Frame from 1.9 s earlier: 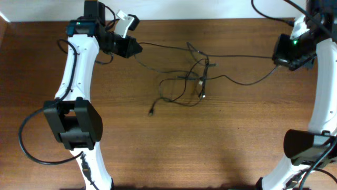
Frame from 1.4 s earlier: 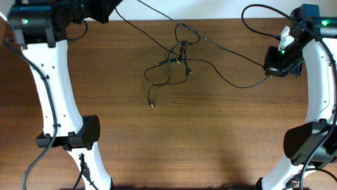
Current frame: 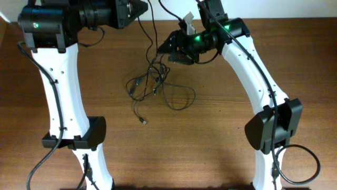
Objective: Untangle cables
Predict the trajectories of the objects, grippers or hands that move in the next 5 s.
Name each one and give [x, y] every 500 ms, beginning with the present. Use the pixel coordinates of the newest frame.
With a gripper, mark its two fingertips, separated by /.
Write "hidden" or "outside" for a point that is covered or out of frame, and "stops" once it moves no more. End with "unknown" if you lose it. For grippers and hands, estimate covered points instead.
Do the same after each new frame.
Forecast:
long black USB cable: [150, 59] [146, 59] [131, 57] [114, 48] [108, 37] [124, 43] [142, 48] [145, 22] [136, 37] [133, 40] [133, 40]
thin black USB cable: [143, 92] [140, 92] [137, 93] [136, 87] [144, 69] [145, 82] [144, 87] [145, 50] [138, 77] stops
black cable with ferrite bead: [166, 86] [163, 85] [193, 73] [218, 70] [235, 75] [221, 83] [209, 82] [206, 70] [203, 73] stops
robot's left gripper: [145, 6]/[145, 6] [142, 7]/[142, 7] [83, 18]/[83, 18] [34, 24]/[34, 24] outside outside outside outside outside outside outside
robot's right gripper: [159, 51]/[168, 58] [159, 57]/[159, 57] [239, 46]/[239, 46] [313, 53]/[313, 53] outside [316, 74]/[316, 75] [240, 51]/[256, 56] [195, 39]/[213, 40] [164, 67]/[178, 62] [153, 63]/[164, 59] [151, 69]/[159, 67]

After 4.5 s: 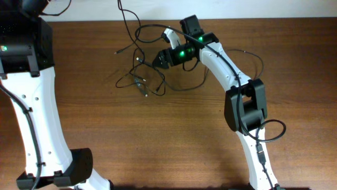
long black USB cable: [133, 40] [133, 40] [137, 37] [141, 55] [111, 66] [64, 72] [40, 84] [37, 100] [47, 109] [59, 119] [55, 120]
thin black USB cable: [138, 80] [138, 78] [155, 72] [236, 66] [269, 73] [261, 79] [258, 82] stops
black cable with ferrite bead: [203, 74] [203, 74] [206, 72] [255, 57] [289, 61] [276, 65] [270, 67] stops
robot's left gripper: outside outside outside [71, 36]/[71, 36] [31, 56]/[31, 56] [20, 27]/[20, 27] outside outside [18, 90]/[31, 71] [18, 90]/[34, 72] [112, 119]/[112, 119]
robot's right gripper: [153, 63]/[164, 59] [151, 69]/[159, 67] [175, 71]/[175, 71] [260, 49]/[260, 49] [299, 51]/[299, 51] [275, 53]/[275, 53] [270, 56]/[270, 56] [269, 59]/[269, 59] stops

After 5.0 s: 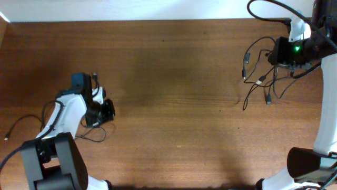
robot's left gripper: [112, 119]/[112, 119] [76, 126]/[76, 126] [62, 101]/[73, 95] [60, 110]/[68, 102] [24, 138]/[29, 126] [31, 117]/[41, 105] [52, 100]/[62, 95] [46, 124]/[52, 116] [76, 98]/[84, 94] [99, 127]/[106, 123] [94, 133]/[101, 128]

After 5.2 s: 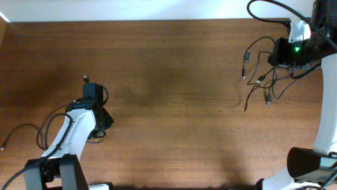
long black USB cable: [52, 121] [51, 119] [50, 116] [41, 117] [33, 117] stops
thin black USB cable: [258, 84] [258, 84] [258, 83] [258, 83] [258, 83] [225, 92] [183, 103] stops
black cable with ferrite bead: [270, 69] [270, 69] [270, 69] [270, 69] [270, 69] [237, 78] [196, 90] [199, 90] stops
robot's left gripper: [94, 133]/[101, 128] [95, 132]/[101, 128] [93, 116]/[93, 116] [4, 133]/[7, 124] [19, 128]/[30, 104] [74, 92]/[92, 76] [84, 89]/[104, 75] [140, 87]/[156, 84] [152, 99]/[166, 98] [147, 103]/[159, 104] [154, 99]/[154, 99]
robot's right gripper: [269, 60]/[269, 60] [269, 60]/[269, 60] [269, 60]/[270, 60] [269, 60]/[269, 61] [269, 60]/[269, 61] [193, 70]/[194, 70] [184, 71]/[205, 72] [217, 61]/[239, 67] stops

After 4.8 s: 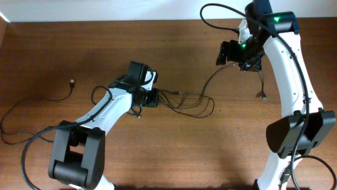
thin black USB cable: [183, 103] [183, 100] [120, 64] [111, 79] [111, 79] [111, 79] [124, 69] [126, 64] [92, 86] [30, 106] [36, 115]
black cable with ferrite bead: [199, 90] [199, 89] [196, 86] [195, 86] [195, 86] [195, 86] [193, 65] [208, 52] [227, 49] [240, 58] [239, 58]
robot's left gripper: [151, 99]/[157, 100] [154, 83]/[154, 83] [93, 20]/[93, 20] [69, 48]/[69, 48] [71, 49]/[71, 49] [71, 50]/[71, 50] [71, 50]/[71, 50] [71, 50]/[71, 50] [43, 34]/[43, 34] outside [6, 77]/[10, 75]
robot's right gripper: [218, 63]/[240, 68] [218, 63]/[240, 68] [218, 64]/[240, 69] [195, 67]/[217, 67] [151, 93]/[166, 83] [153, 94]/[158, 91] [162, 62]/[162, 62] [186, 34]/[186, 34] [223, 27]/[223, 27] [229, 34]/[229, 34] [229, 35]/[229, 35]

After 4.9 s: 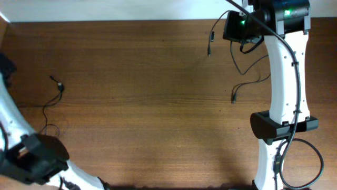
thin black USB cable: [34, 116] [44, 111] [53, 107] [53, 111] stops
black cable with ferrite bead: [240, 58] [239, 58] [239, 58] [221, 66] [187, 82] [184, 89] [187, 91] stops
robot's left gripper: outside [26, 88]/[51, 74] [47, 72]/[57, 69] [67, 54]/[76, 51] [87, 52]/[99, 51] [108, 50]/[121, 50] [197, 51]/[210, 61] [233, 88]/[245, 99] [232, 93]/[237, 97] [172, 48]/[179, 51] [177, 70]/[188, 75]
robot's right gripper: [229, 35]/[229, 35] [229, 35]/[229, 35] [226, 35]/[227, 35] [215, 46]/[215, 46] [160, 83]/[176, 82] [176, 70]/[196, 70] [284, 47]/[304, 62] [286, 48]/[307, 62] stops

